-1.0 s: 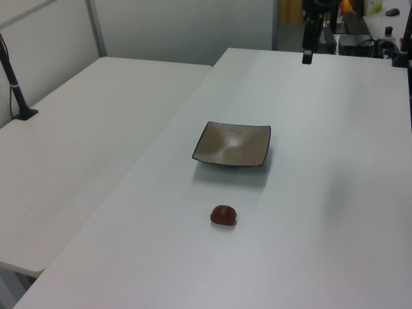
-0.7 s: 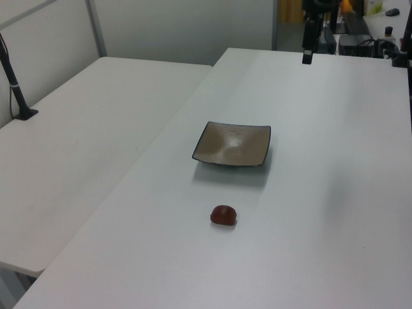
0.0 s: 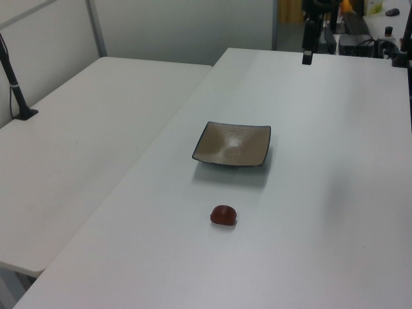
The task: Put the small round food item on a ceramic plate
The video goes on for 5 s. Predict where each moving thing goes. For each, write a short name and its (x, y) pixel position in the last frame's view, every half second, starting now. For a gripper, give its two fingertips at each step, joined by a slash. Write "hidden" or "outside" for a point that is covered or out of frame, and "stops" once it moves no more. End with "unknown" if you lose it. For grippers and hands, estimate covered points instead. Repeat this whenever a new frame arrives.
dark brown round food item: (223, 215) (223, 215) (223, 215) (223, 215) (223, 215) (223, 215) (223, 215) (223, 215) (224, 214) (222, 209) (218, 182)
gripper: (312, 53)/(307, 65) (308, 64)/(304, 76) (299, 75)/(292, 88) (270, 111)/(257, 125) (253, 155)/(241, 172) (239, 184)/(226, 204) (232, 196)/(220, 216) (231, 202)/(219, 223) (229, 211)/(222, 224) (225, 215)/(223, 218) (216, 189)/(214, 192)

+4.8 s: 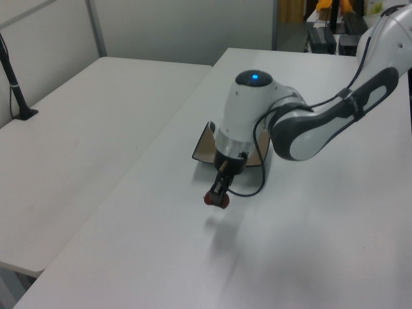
dark brown round food item: (216, 199) (222, 148) (241, 112) (254, 93) (240, 114) (231, 139) (230, 146) stops
gripper: (218, 202)/(216, 205) (223, 150)/(221, 152) (246, 105)/(245, 107) (257, 97)/(257, 99) (242, 119)/(242, 121) (230, 143)/(230, 145) (231, 151)/(231, 158) (232, 142)/(232, 157) (239, 119)/(239, 134) (293, 55)/(291, 67) (323, 39)/(320, 49)

